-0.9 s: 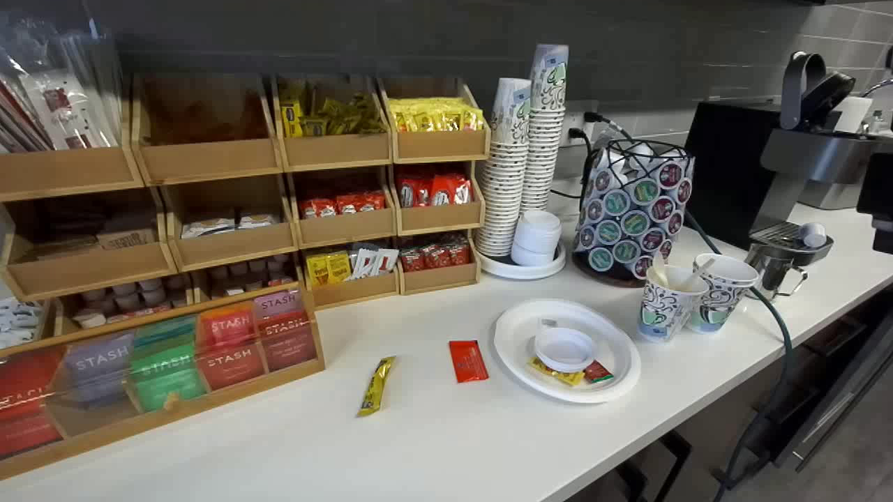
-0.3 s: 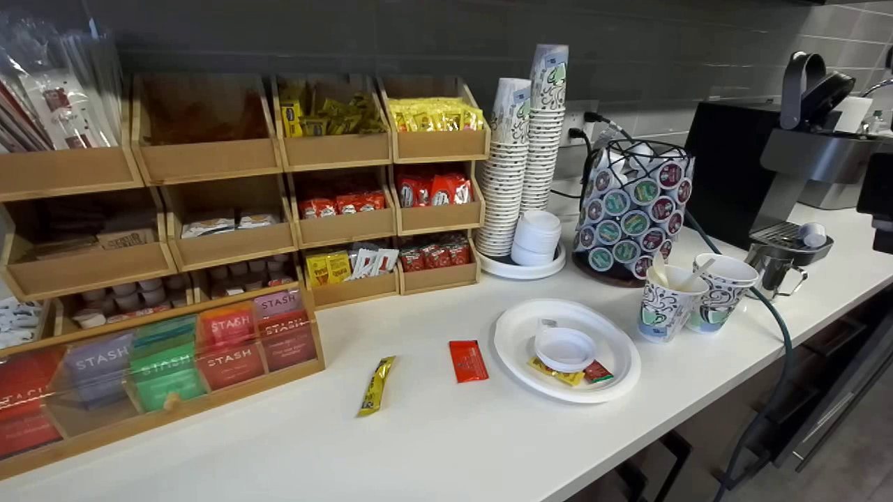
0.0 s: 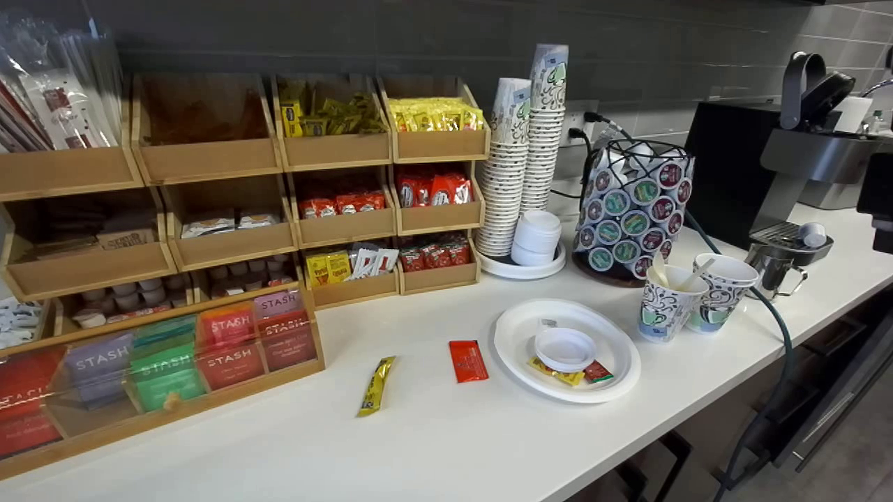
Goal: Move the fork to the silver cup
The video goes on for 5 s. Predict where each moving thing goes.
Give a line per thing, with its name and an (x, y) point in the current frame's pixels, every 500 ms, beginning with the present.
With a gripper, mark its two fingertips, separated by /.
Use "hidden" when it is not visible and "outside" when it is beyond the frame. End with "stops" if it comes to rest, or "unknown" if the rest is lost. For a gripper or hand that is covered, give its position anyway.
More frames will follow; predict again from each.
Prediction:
white plastic fork: (681, 293) (681, 293) (681, 293) (681, 293) (681, 293) (681, 293) (681, 293) (680, 294) (684, 280) (700, 243) (716, 206)
gripper: outside/(890, 251) outside/(890, 251) outside/(859, 238) (821, 243)/(783, 241) (782, 253)/(757, 250) (740, 251)/(710, 250) (720, 264)/(705, 262) (718, 271)/(706, 271) (702, 268)/(698, 268) (717, 243)/(714, 244) (744, 171)/(740, 172)

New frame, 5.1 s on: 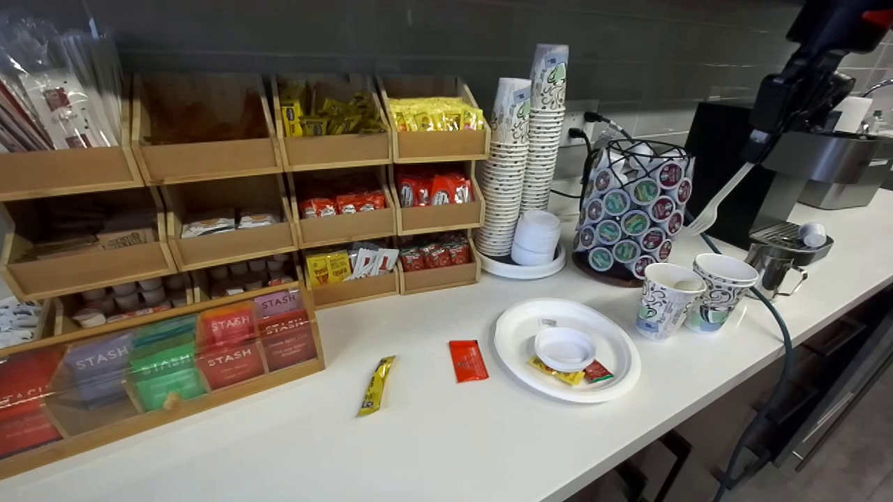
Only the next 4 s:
white plastic fork: (720, 197) (740, 209) (760, 213) (778, 205) (791, 205) (795, 215) (798, 224) (790, 239) (769, 261)
gripper: (753, 161)/(749, 162) (774, 182)/(770, 182) (788, 181)/(784, 181) (795, 170)/(790, 169) (848, 175)/(841, 174) (851, 185)/(844, 184) (832, 197)/(825, 195) (817, 215)/(811, 213) (814, 214)/(786, 206)

